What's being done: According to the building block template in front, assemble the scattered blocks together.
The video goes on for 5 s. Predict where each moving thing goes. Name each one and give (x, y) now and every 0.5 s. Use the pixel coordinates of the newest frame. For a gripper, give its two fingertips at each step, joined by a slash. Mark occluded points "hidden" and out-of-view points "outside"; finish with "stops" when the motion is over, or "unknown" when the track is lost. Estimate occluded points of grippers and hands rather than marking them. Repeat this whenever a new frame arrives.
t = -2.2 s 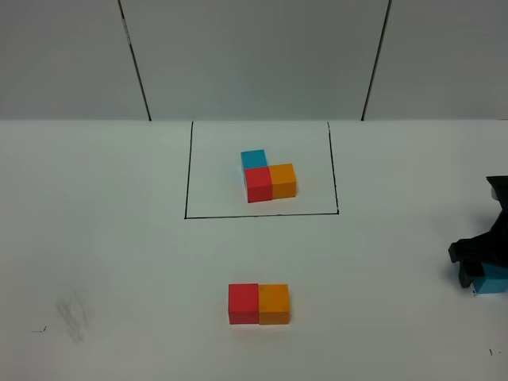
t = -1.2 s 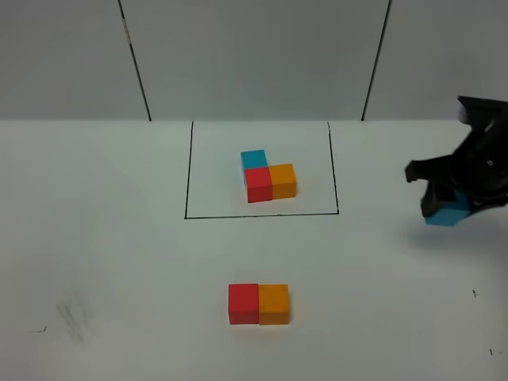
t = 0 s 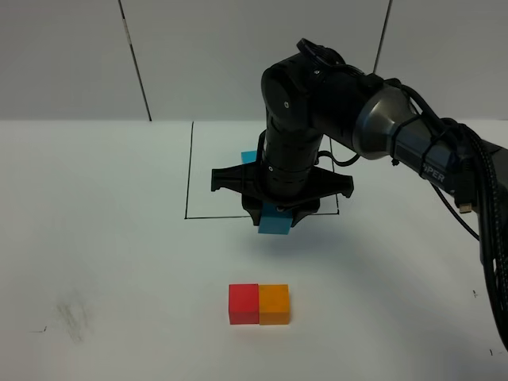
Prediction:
blue cube: (276, 215) (262, 233) (255, 244) (250, 253) (247, 259) (248, 264) (248, 269) (246, 270) (244, 275) (244, 279) (243, 279)
black robot gripper: (256, 224)/(293, 225) (244, 243)/(280, 243) (238, 256)/(273, 254) (233, 265)/(268, 263) (230, 270)/(265, 269) (232, 275)/(265, 274) (232, 281)/(266, 280) (229, 282)/(263, 281) (227, 286)/(262, 284) stops

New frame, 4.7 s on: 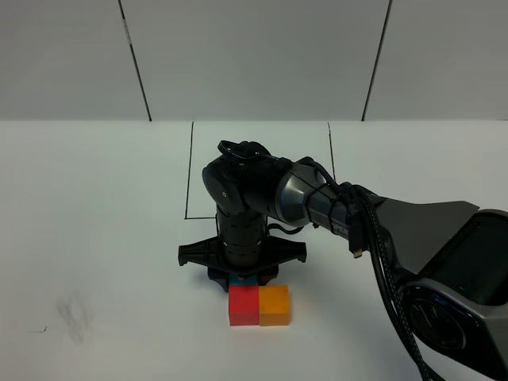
black robot gripper: (226, 290)/(261, 287) (226, 290)/(261, 287) (210, 292)/(264, 287) (197, 277)/(273, 269) (219, 198)/(302, 182) (372, 107)/(440, 99) outside outside outside outside outside

